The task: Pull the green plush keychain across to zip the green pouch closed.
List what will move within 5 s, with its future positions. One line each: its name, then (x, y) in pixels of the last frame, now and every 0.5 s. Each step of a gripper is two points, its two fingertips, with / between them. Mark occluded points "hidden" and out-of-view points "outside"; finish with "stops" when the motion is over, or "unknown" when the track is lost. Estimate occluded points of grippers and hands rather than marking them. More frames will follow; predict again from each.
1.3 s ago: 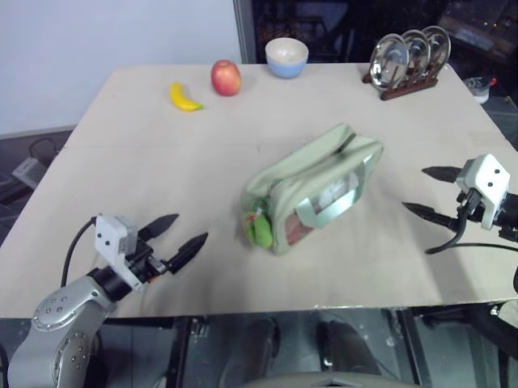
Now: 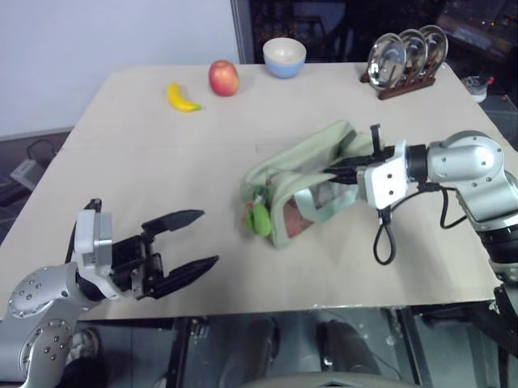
green zippered pouch: (310, 183) (312, 166) (312, 151) (311, 144) (311, 144) (310, 143) (308, 143) (306, 143) (304, 143) (306, 143) (309, 142)
green plush keychain: (257, 218) (255, 190) (253, 162) (250, 143) (251, 124) (252, 105) (272, 106) (282, 111) (293, 116) (293, 113) (293, 110)
left gripper: (205, 212)/(219, 257) (203, 190)/(224, 224) (198, 165)/(229, 184) (208, 147)/(238, 160) (224, 129)/(241, 138) (239, 111)/(244, 117) (254, 120)/(258, 125) (250, 137)/(259, 145) (246, 154)/(259, 165) (249, 157)/(259, 161) (252, 157)/(260, 160)
right gripper: (322, 176)/(323, 169) (317, 158)/(315, 151) (306, 140)/(304, 134) (302, 132)/(300, 127) (301, 132)/(299, 127) (300, 131)/(299, 126) (298, 131)/(297, 126) (296, 131)/(296, 127) (295, 132)/(295, 127) (291, 121)/(293, 116) (287, 108)/(291, 103)

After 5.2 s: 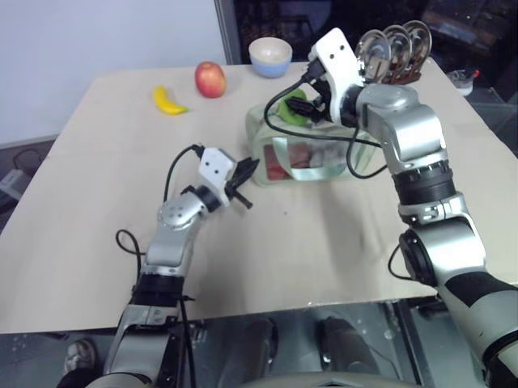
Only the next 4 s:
green zippered pouch: (310, 142) (308, 141) (310, 141) (300, 132) (300, 138) (299, 146) (295, 146) (296, 146) (300, 145)
green plush keychain: (293, 108) (293, 111) (286, 79) (351, 57) (374, 114) (367, 165) hidden (364, 159) hidden
left gripper: (253, 157)/(261, 159) (253, 158)/(261, 159) (253, 157)/(261, 158) (243, 156)/(250, 157) (241, 155)/(248, 156) (240, 156)/(246, 157) (238, 157)/(244, 157) (230, 160)/(241, 164) (200, 165)/(231, 182)
right gripper: (286, 103)/(291, 98) (285, 112)/(290, 108) (280, 72)/(286, 67) (346, 59)/(351, 54) (368, 111)/(373, 107) (359, 163)/(364, 159) (355, 164)/(361, 159) (360, 162)/(370, 152) (369, 188)/(395, 160)

